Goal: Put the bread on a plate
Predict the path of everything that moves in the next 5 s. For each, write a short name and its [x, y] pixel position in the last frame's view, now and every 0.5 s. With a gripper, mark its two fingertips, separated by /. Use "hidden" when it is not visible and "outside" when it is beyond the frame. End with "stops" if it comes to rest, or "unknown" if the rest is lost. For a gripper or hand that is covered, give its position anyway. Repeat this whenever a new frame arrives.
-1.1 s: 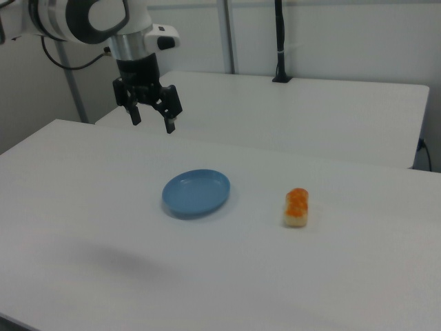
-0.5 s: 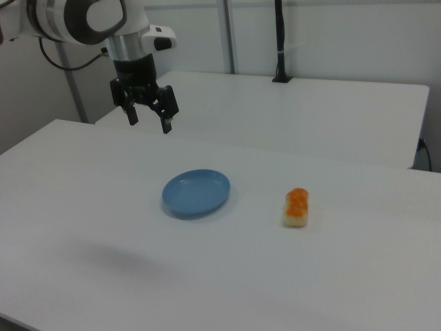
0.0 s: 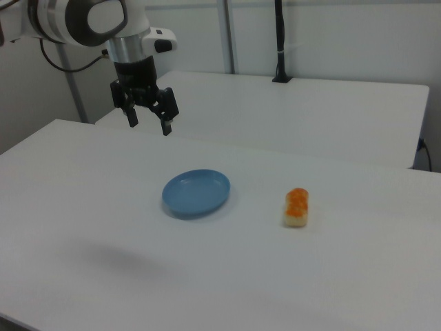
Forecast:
orange-topped bread: [296, 208] [296, 208] [296, 208] [296, 208] [296, 208] [296, 208] [296, 208] [296, 208] [294, 207] [253, 192] [212, 178]
gripper: [168, 133]/[137, 126] [165, 136]/[135, 129] [169, 135]/[139, 128] [206, 148]/[174, 145] [256, 161]/[224, 161] [289, 187]/[260, 183] [302, 203]/[274, 198] [307, 209]/[281, 204] [300, 208]/[294, 207] [277, 169]/[271, 169] [208, 149]/[203, 148]

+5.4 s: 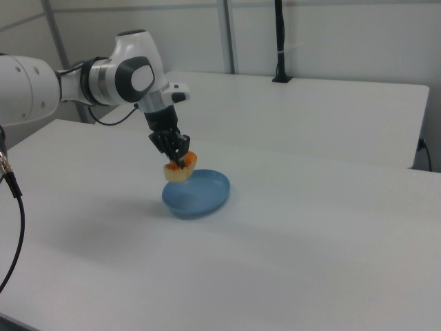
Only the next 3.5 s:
orange-topped bread: [181, 167] [187, 177] [194, 188] [192, 191] [190, 192] stops
gripper: [183, 168]/[179, 167] [191, 176]/[187, 174] [197, 185]/[191, 183] [204, 180]/[186, 174] [203, 146]/[181, 140] [169, 115]/[139, 111] [164, 122]/[136, 115] unknown

